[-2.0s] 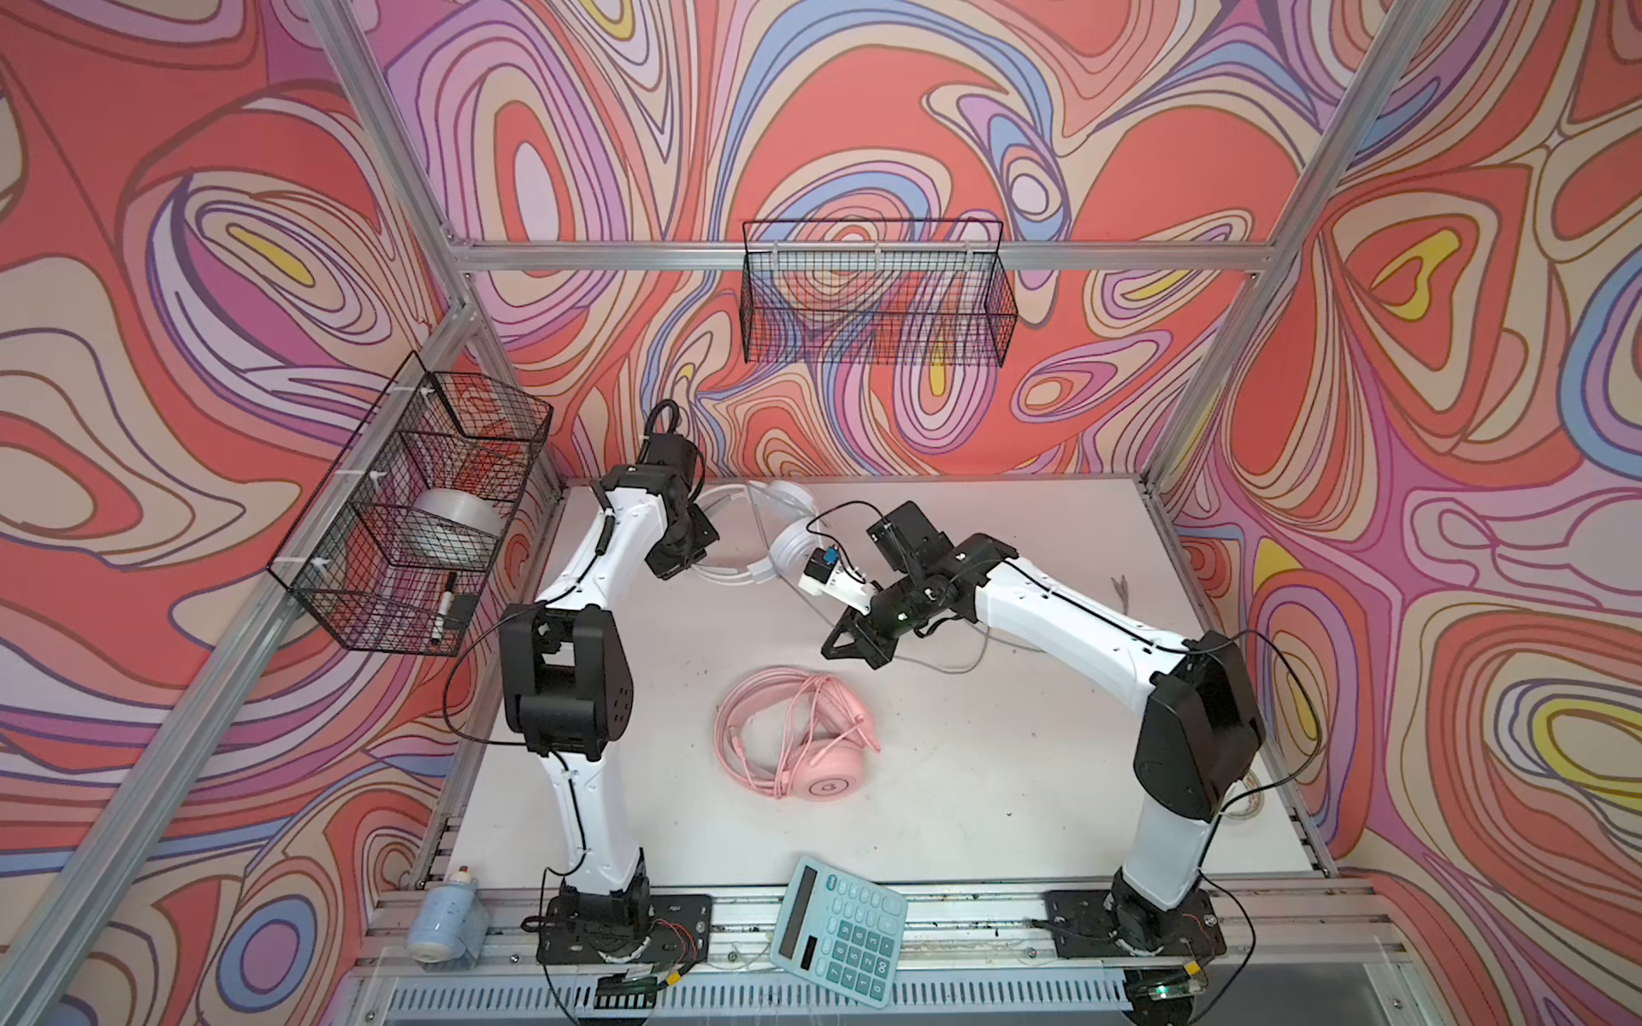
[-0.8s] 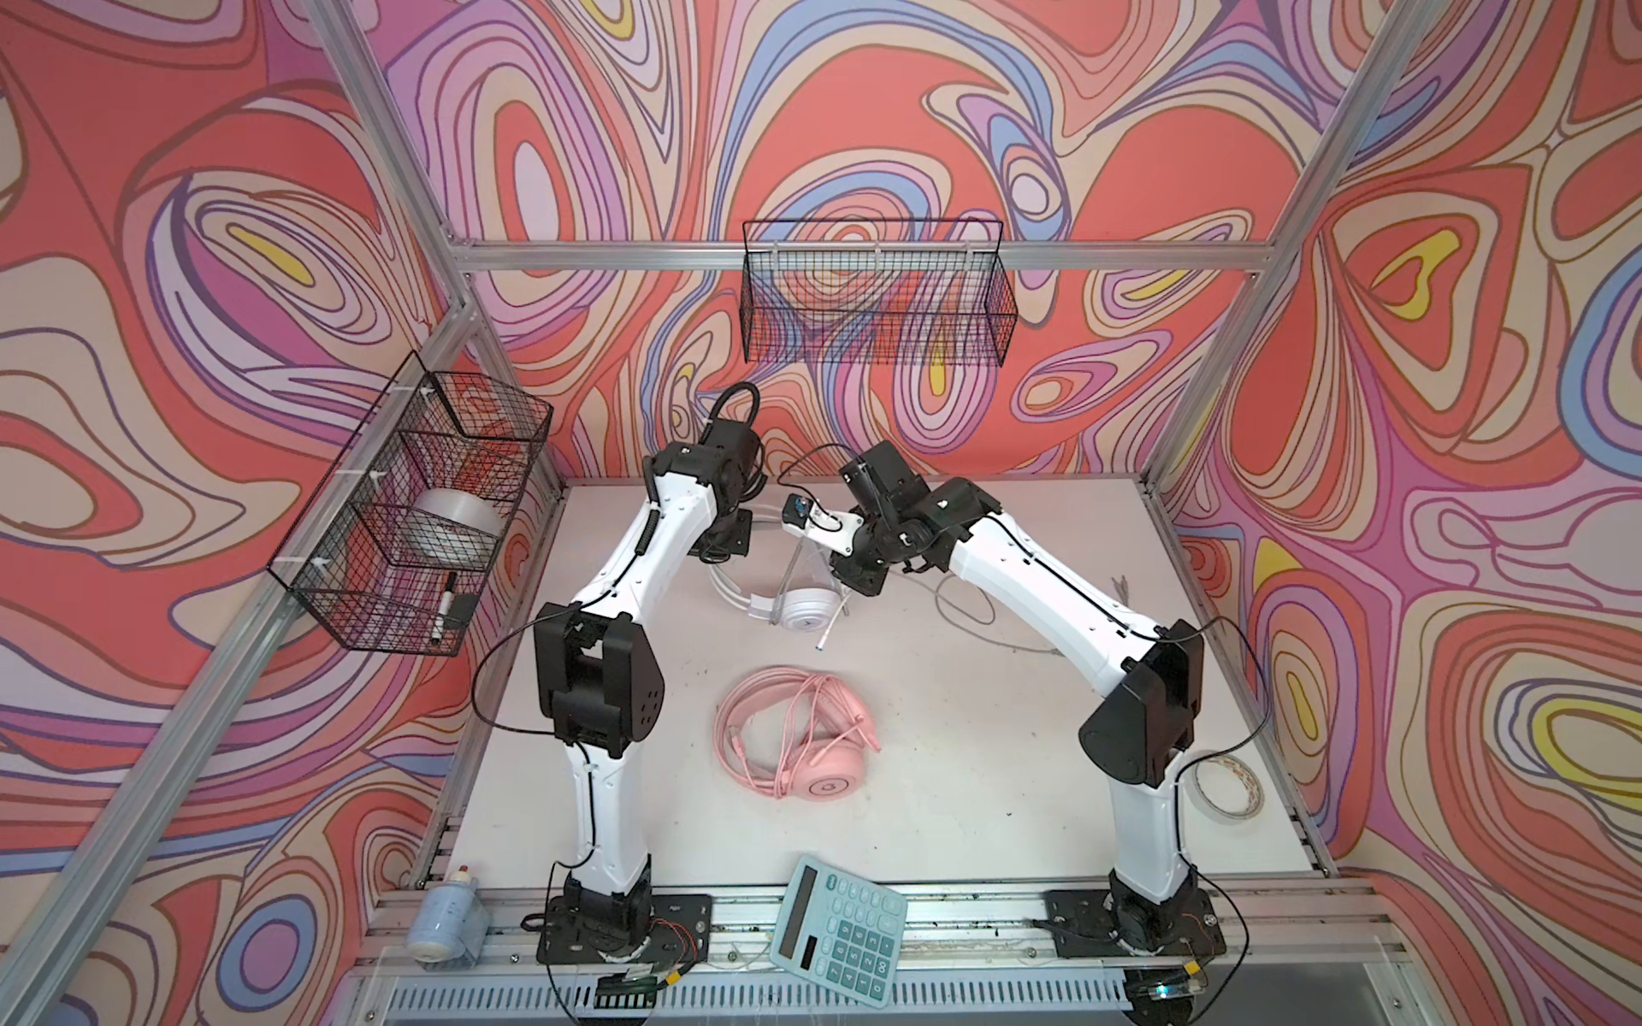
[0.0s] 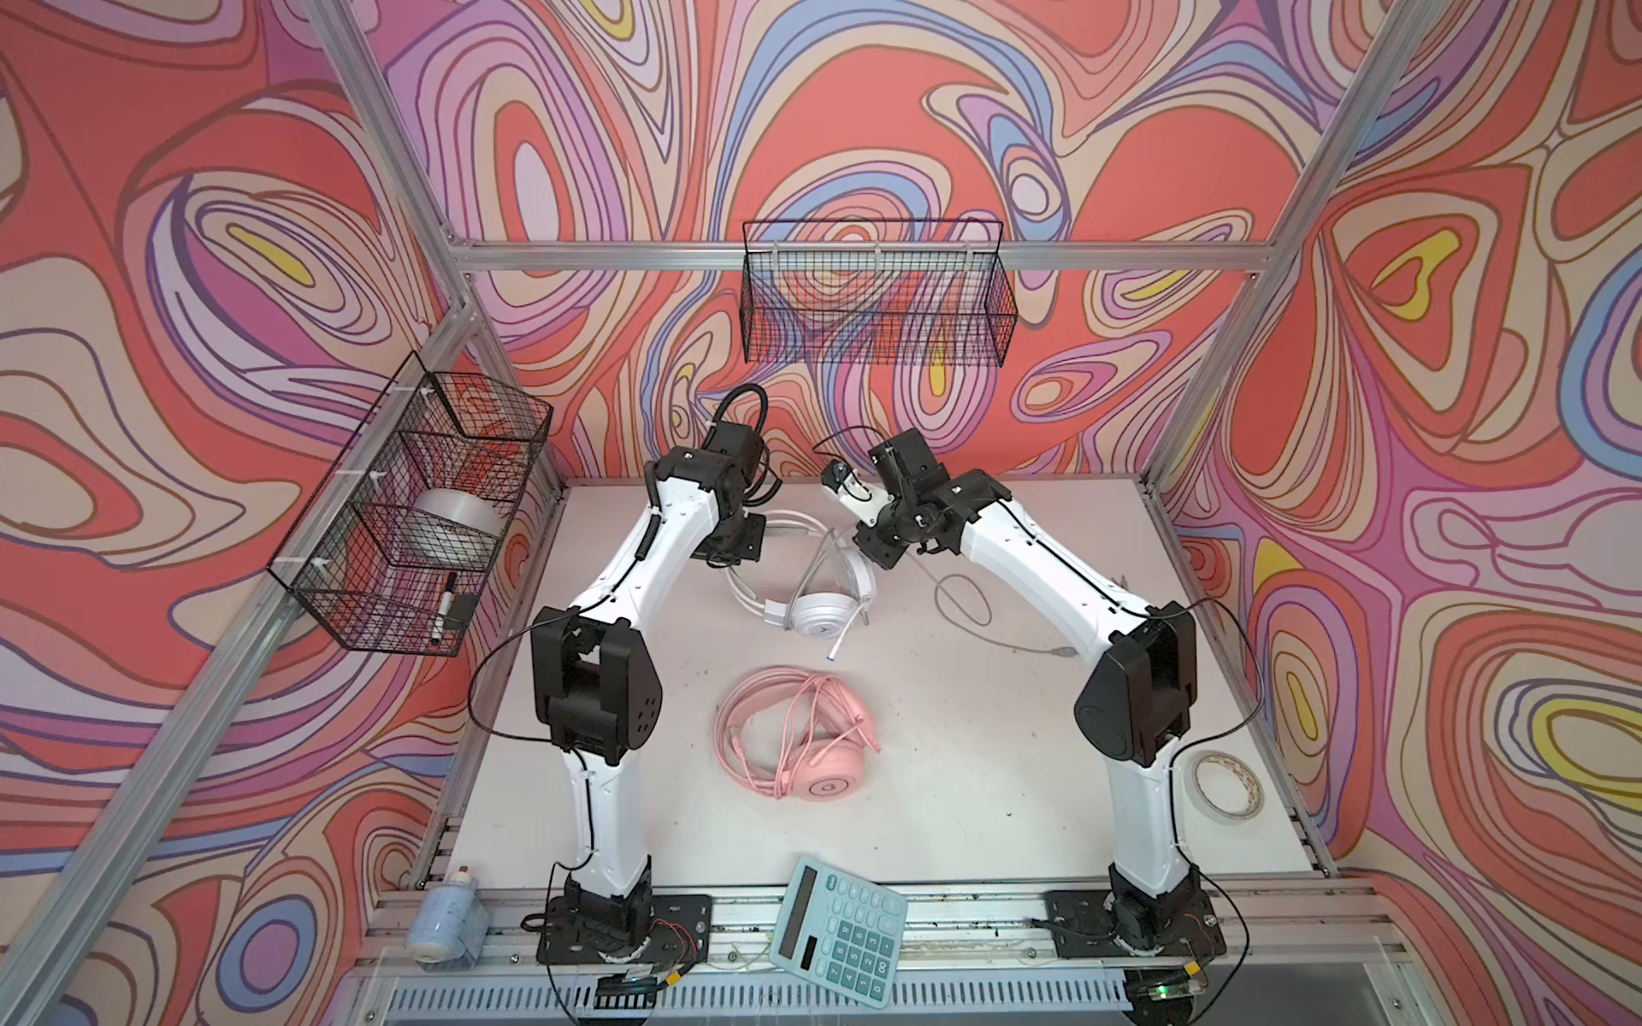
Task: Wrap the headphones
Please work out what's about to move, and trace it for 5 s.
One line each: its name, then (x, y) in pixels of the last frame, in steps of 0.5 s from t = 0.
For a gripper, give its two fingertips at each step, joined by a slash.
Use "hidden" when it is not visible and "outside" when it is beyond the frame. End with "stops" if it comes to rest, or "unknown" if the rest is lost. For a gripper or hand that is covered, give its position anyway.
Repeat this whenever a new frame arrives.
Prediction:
white headphones with cable: (806, 575) (812, 573) (820, 566) (823, 546) (812, 518) (796, 493) (779, 489) (777, 495) (775, 494) (777, 500) (780, 508)
robot's left gripper: (730, 557)/(734, 558) (738, 556)/(742, 556) (747, 552)/(751, 552) (750, 540)/(754, 540) (749, 523)/(753, 522) (721, 504)/(724, 503) (704, 513)/(707, 511) (715, 540)/(717, 538) stops
robot's right gripper: (863, 536)/(867, 532) (874, 551)/(878, 547) (876, 563)/(881, 561) (866, 599)/(869, 598) (866, 635)/(871, 634) (871, 655)/(875, 654) (882, 659)/(885, 658) (888, 660)/(889, 660) (869, 667)/(870, 666) (866, 665)/(867, 664) (839, 649)/(839, 647)

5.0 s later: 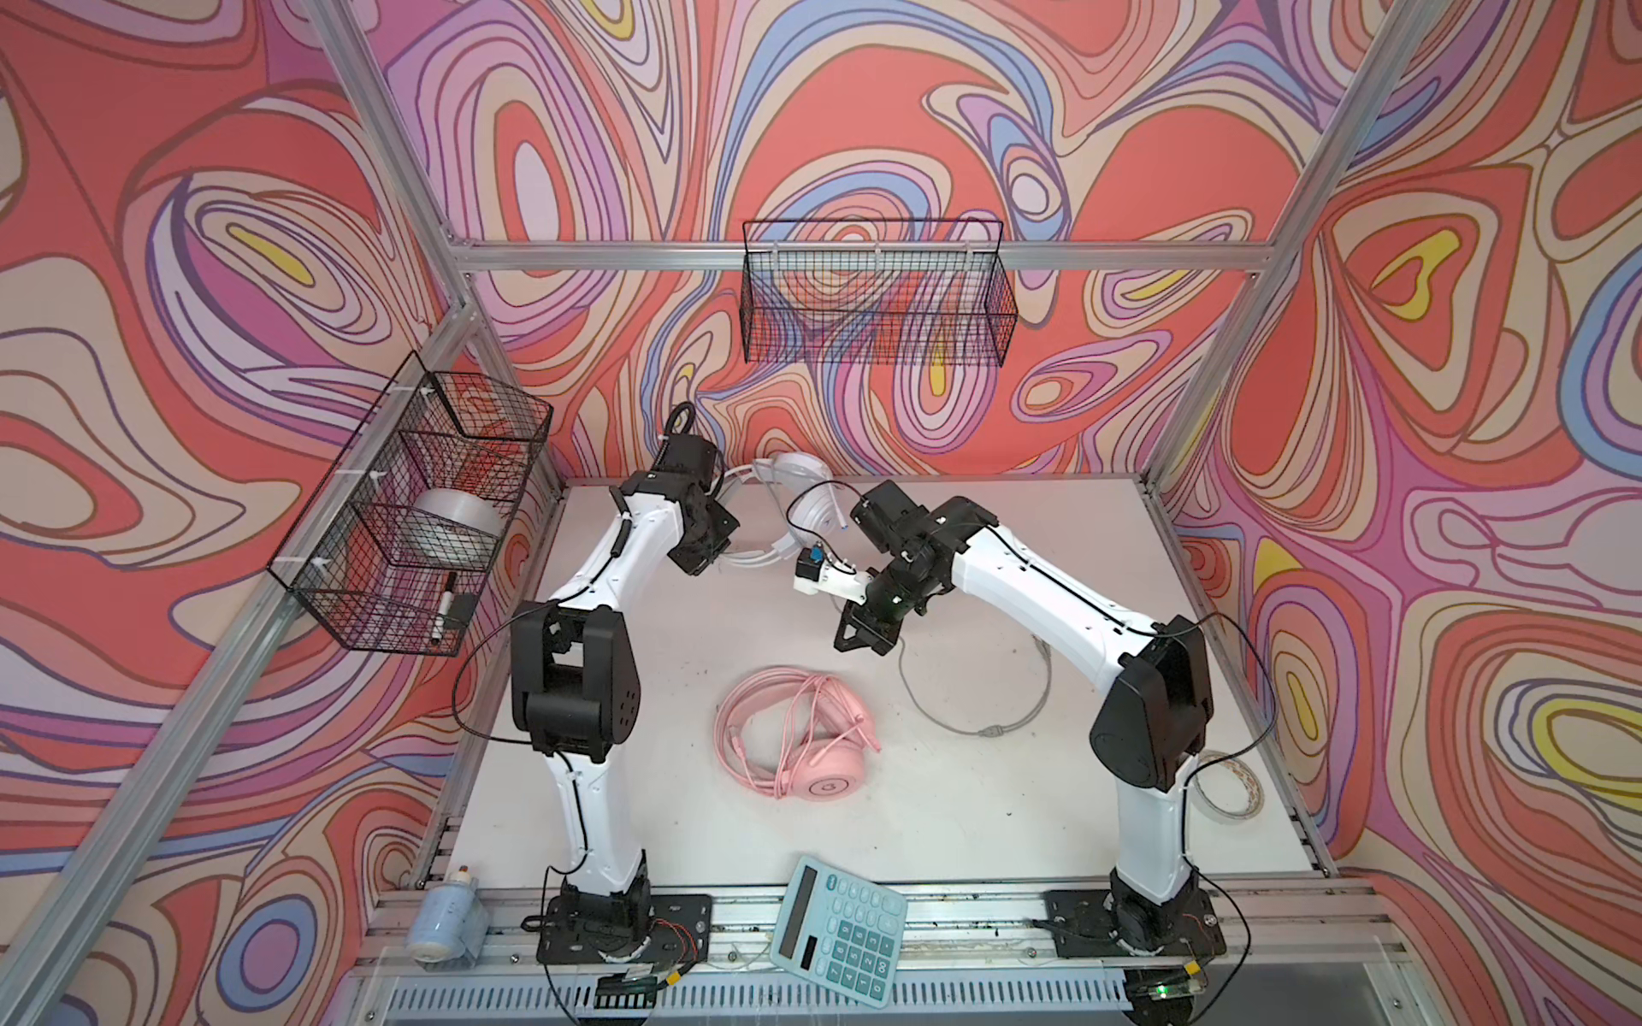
white headphones with cable: (780, 508) (790, 516) (798, 528) (798, 521) (799, 513) (801, 511) (798, 521) (798, 534) (809, 548) (820, 553) (829, 557)
robot's left gripper: (714, 552)/(716, 550) (723, 538)/(726, 537) (723, 546)/(726, 544) (730, 540)/(733, 538) (732, 543)/(735, 541) (735, 540)/(738, 538) (730, 560)/(733, 558) (727, 549)/(731, 548) (734, 550)/(738, 549) (743, 552)/(746, 552) (756, 546)/(759, 546)
robot's right gripper: (839, 649)/(839, 647) (834, 613)/(834, 612) (839, 601)/(839, 600) (857, 657)/(857, 655) (853, 687)/(854, 685) (832, 693)/(832, 692) (818, 653)/(819, 652) (812, 609)/(812, 608) (830, 580)/(831, 578) (843, 539)/(843, 537) (863, 526)/(864, 525)

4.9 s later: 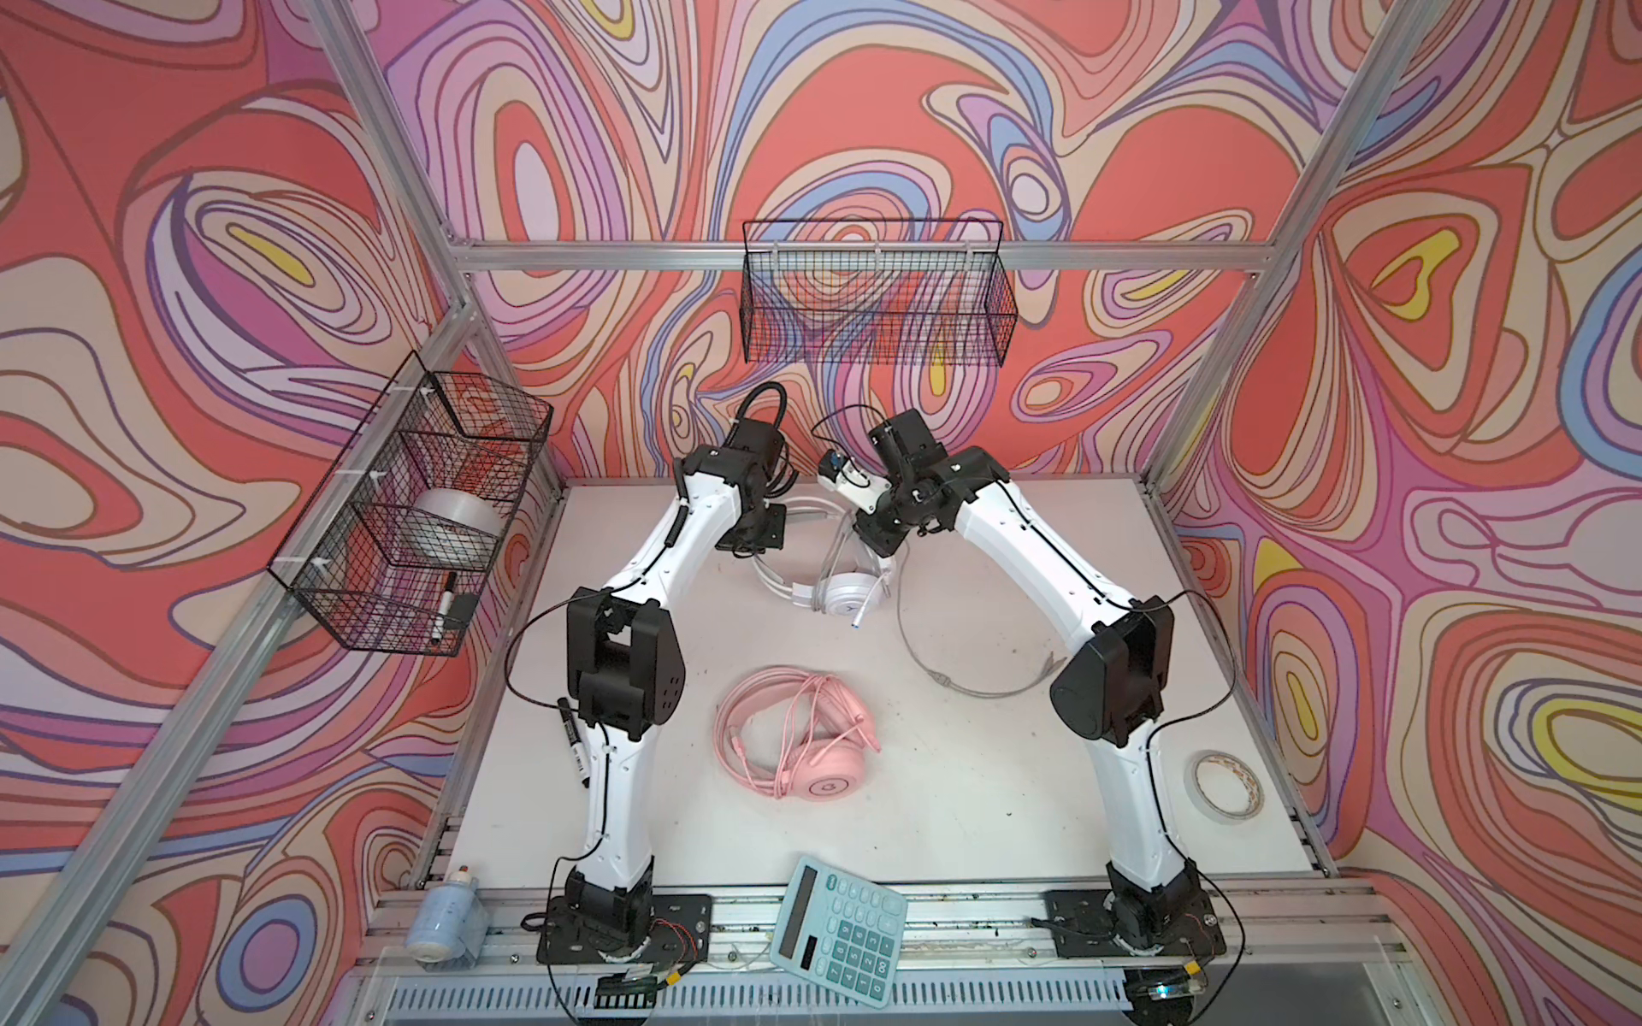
white headphones with cable: (829, 557) (831, 557) (829, 568) (831, 575) (843, 573) (845, 553) (841, 525) (835, 499) (828, 497) stops
robot's left gripper: (756, 547)/(759, 547) (760, 541)/(764, 541) (754, 551)/(758, 552) (762, 553)/(765, 554) (777, 555)/(780, 556) (777, 546)/(780, 546) (779, 522)/(782, 521) (770, 515)/(773, 514) (761, 520)/(764, 518) stops
robot's right gripper: (863, 527)/(864, 526) (865, 526)/(866, 525) (888, 530)/(892, 528) (893, 525)/(898, 523) (898, 558)/(905, 556) (892, 599)/(899, 598) (889, 620)/(897, 620) (891, 634)/(900, 634) (890, 639)/(900, 640) (890, 653)/(899, 653) (895, 673)/(900, 673)

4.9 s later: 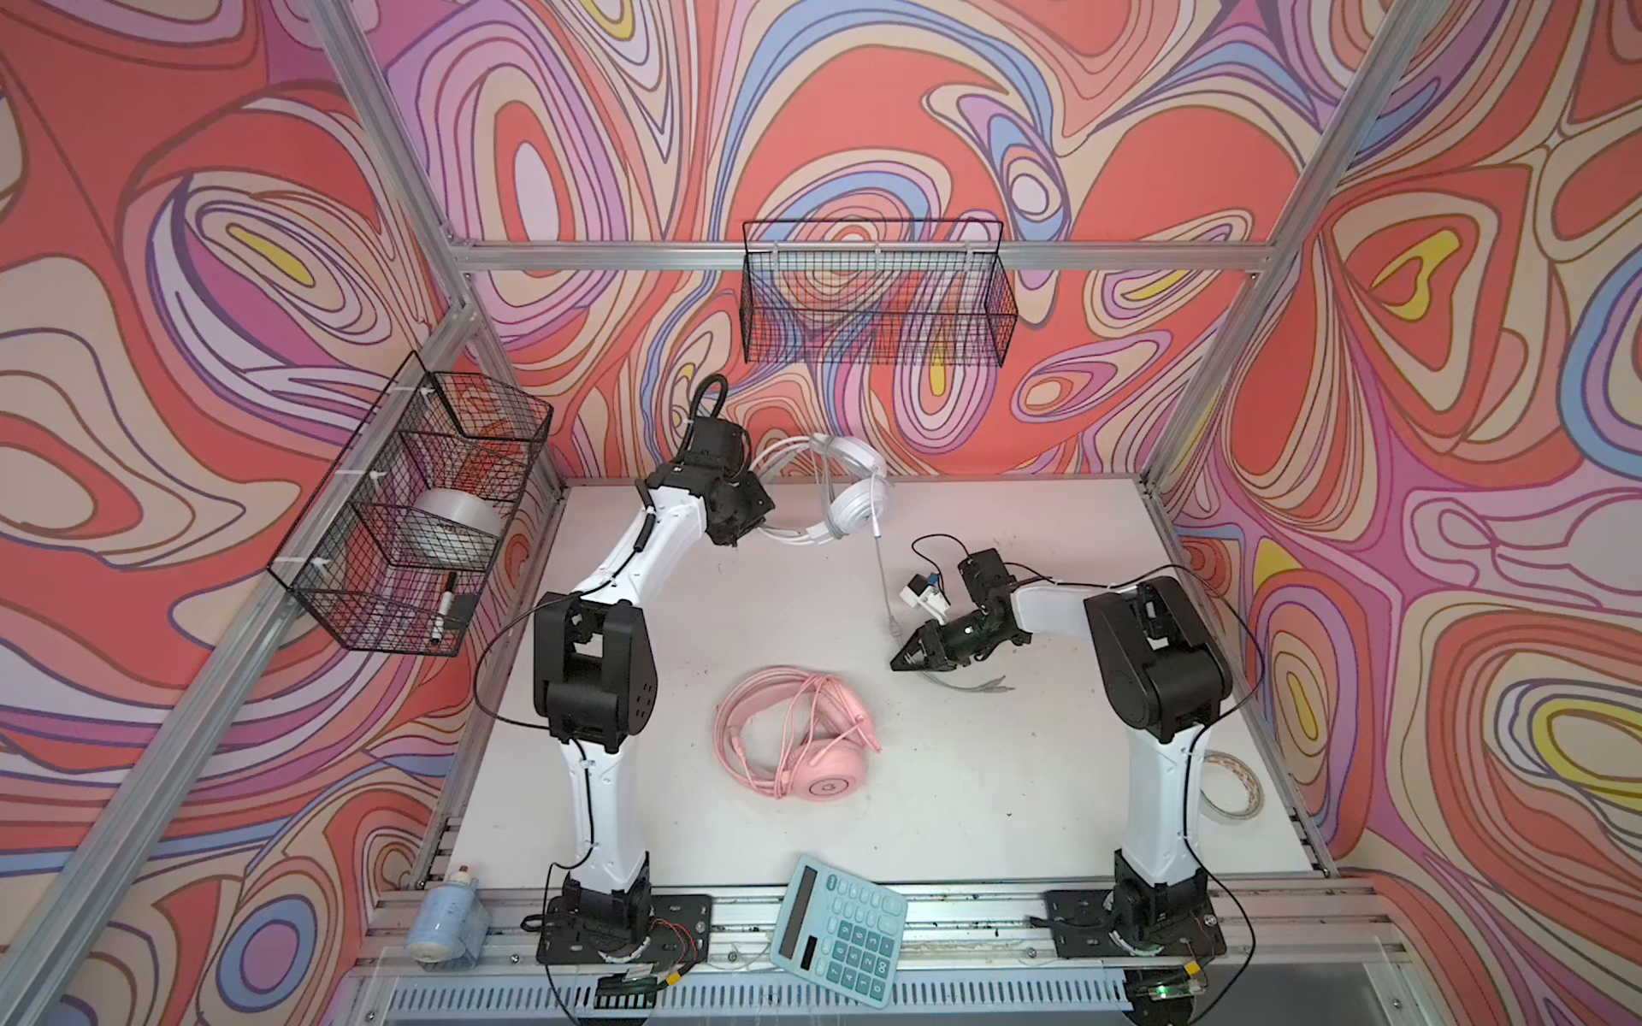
white headphones with cable: (821, 490) (815, 497) (813, 505) (824, 510) (831, 534) (831, 551) (844, 567) (855, 571) (860, 572) stops
robot's left gripper: (758, 517)/(760, 515) (751, 522)/(754, 520) (747, 530)/(750, 528) (753, 534)/(756, 532) (759, 547)/(762, 546) (761, 553)/(764, 553) (776, 558)/(780, 558) (791, 554)/(794, 555) stops
robot's right gripper: (893, 668)/(899, 669) (902, 682)/(903, 682) (879, 698)/(880, 697) (856, 665)/(857, 664) (838, 621)/(839, 620) (839, 589)/(840, 587) (859, 554)/(859, 552) (887, 532)/(889, 530) (900, 534)/(909, 524) (915, 531)/(928, 521) (930, 556)/(946, 548)

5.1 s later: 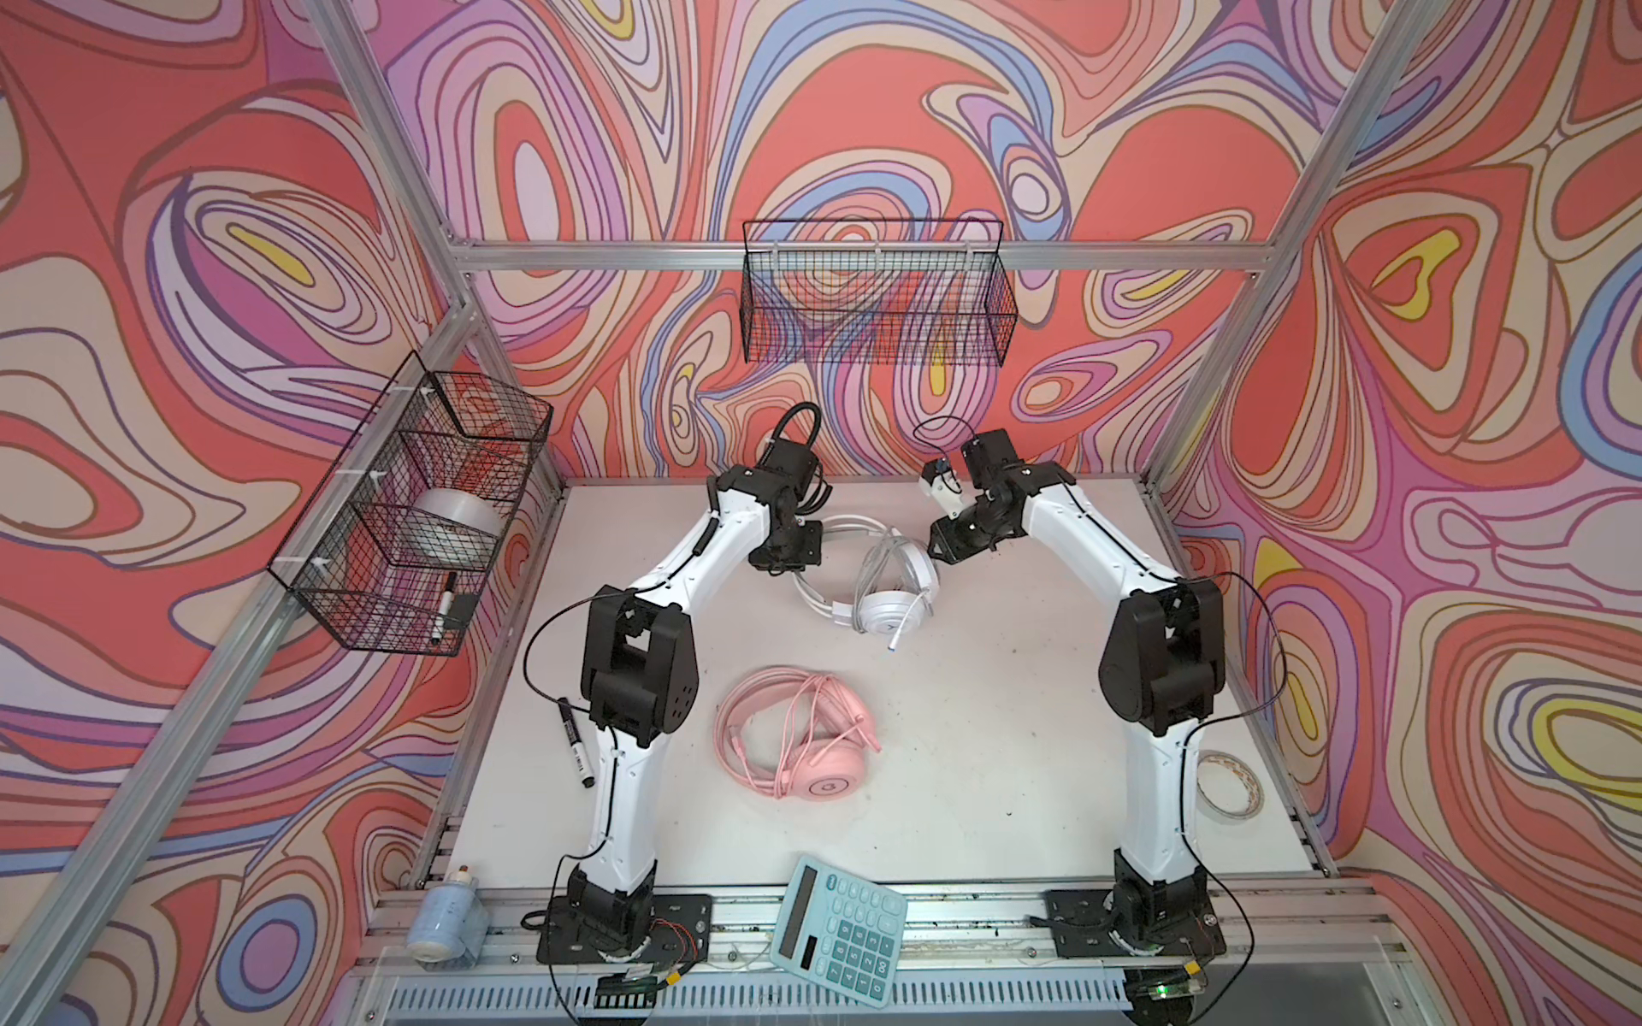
robot's left gripper: (800, 565)/(803, 565) (796, 574)/(799, 574) (805, 587)/(808, 586) (810, 595)/(813, 594) (807, 609)/(814, 607) (802, 611)/(824, 605) (782, 614)/(830, 600) (760, 590)/(818, 576) (694, 550)/(762, 542) (619, 587)/(688, 573) (607, 621)/(673, 607)
robot's right gripper: (931, 554)/(948, 546) (956, 560)/(986, 552) (970, 577)/(1012, 571) (963, 576)/(1021, 572) (963, 582)/(1020, 578) (963, 585)/(1021, 581) (967, 585)/(1025, 579) (982, 562)/(1044, 560) (1024, 537)/(1091, 549) (1072, 564)/(1143, 584) (1051, 584)/(1117, 598)

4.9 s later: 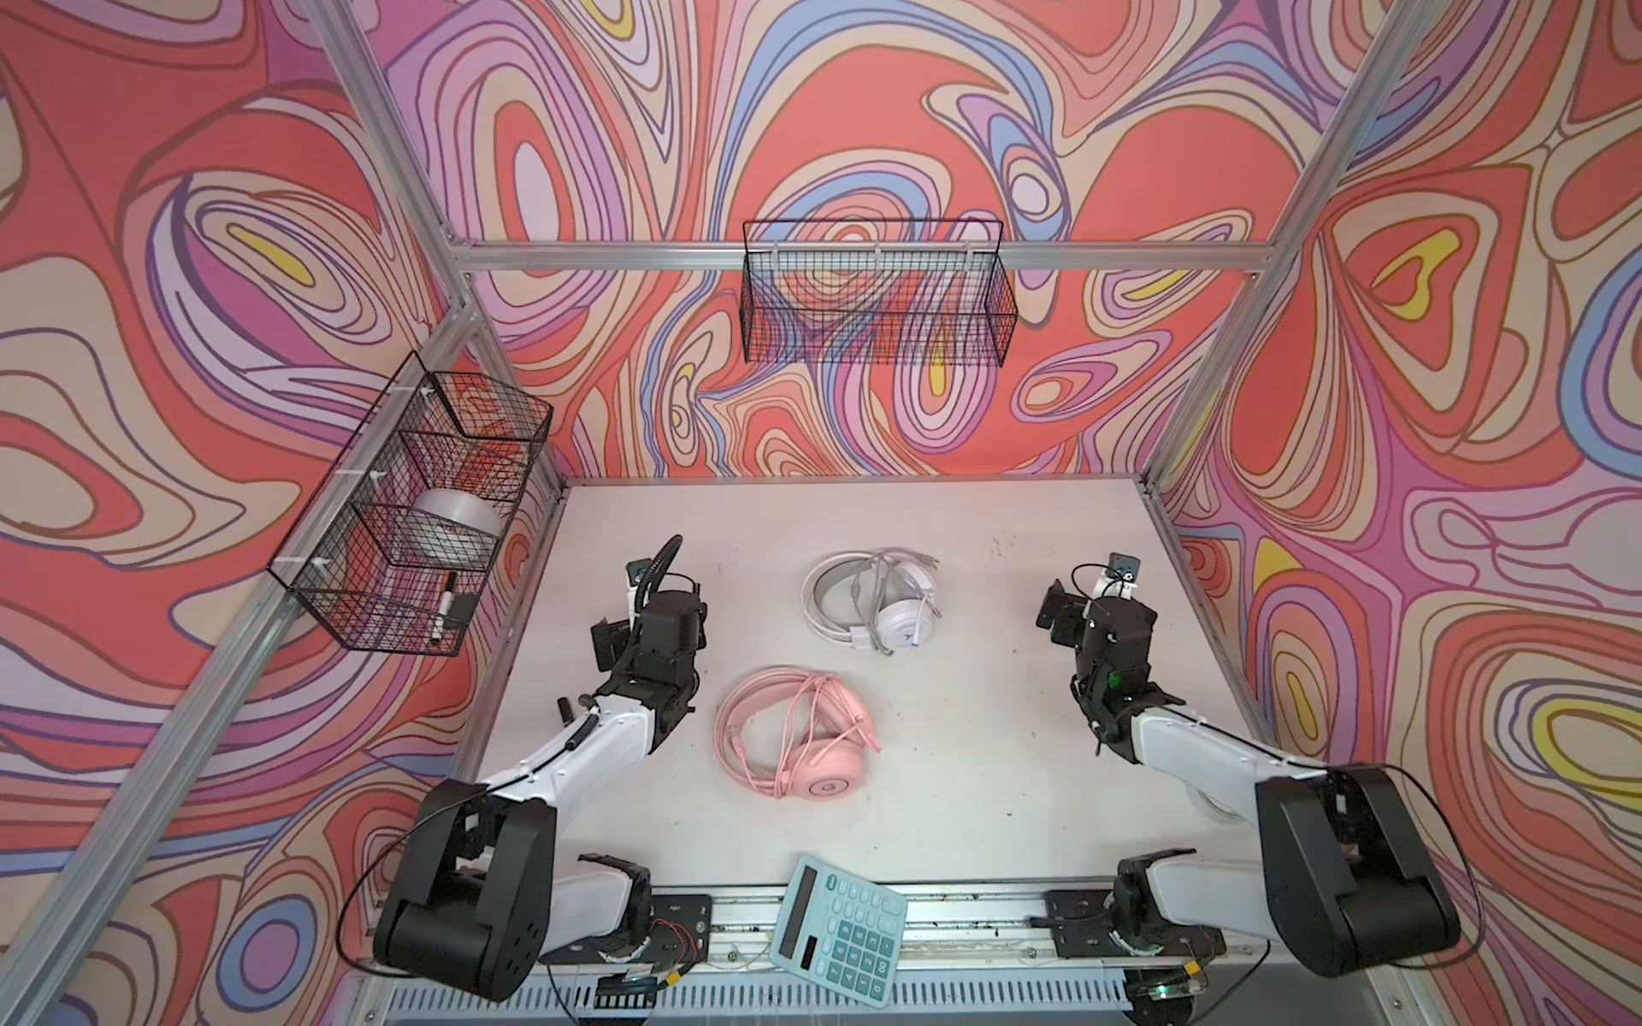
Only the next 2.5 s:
robot's right gripper: (1059, 583)/(1125, 599) (1026, 592)/(1089, 595) stops

